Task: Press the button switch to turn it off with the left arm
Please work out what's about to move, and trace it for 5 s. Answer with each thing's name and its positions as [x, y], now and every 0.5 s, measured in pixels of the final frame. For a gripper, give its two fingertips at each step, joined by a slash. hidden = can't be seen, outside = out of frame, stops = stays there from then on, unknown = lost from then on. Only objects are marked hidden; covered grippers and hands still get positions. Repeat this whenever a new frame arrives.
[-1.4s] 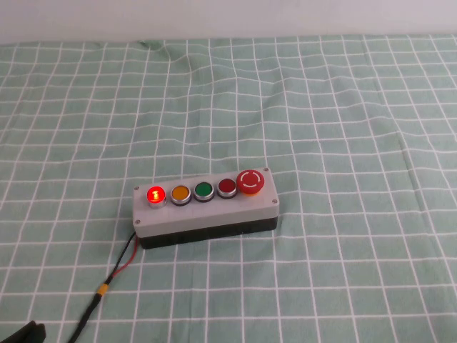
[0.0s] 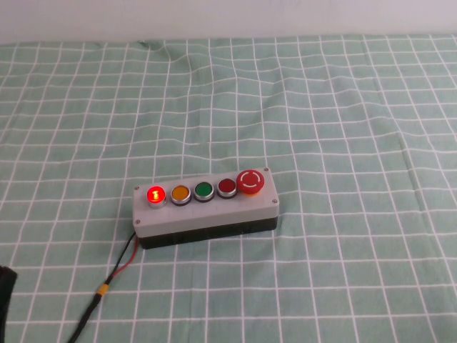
robot's left gripper: [8, 275]/[8, 275] outside outside outside outside [70, 139]/[70, 139] [146, 178]/[146, 178] [159, 192]/[159, 192] [165, 190]/[165, 190] [155, 181]/[155, 181] [95, 103]/[95, 103]

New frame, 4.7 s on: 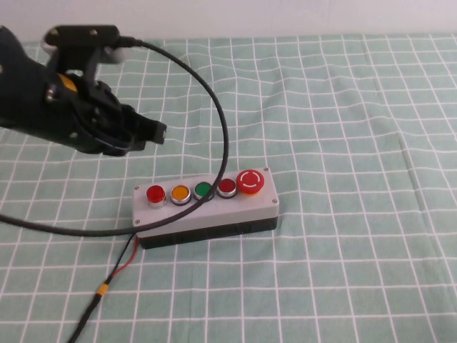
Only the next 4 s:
robot's left gripper: [142, 143]/[142, 143] [46, 109]/[46, 109] outside outside outside outside [17, 323]/[17, 323] [19, 330]/[19, 330] [19, 330]/[19, 330]

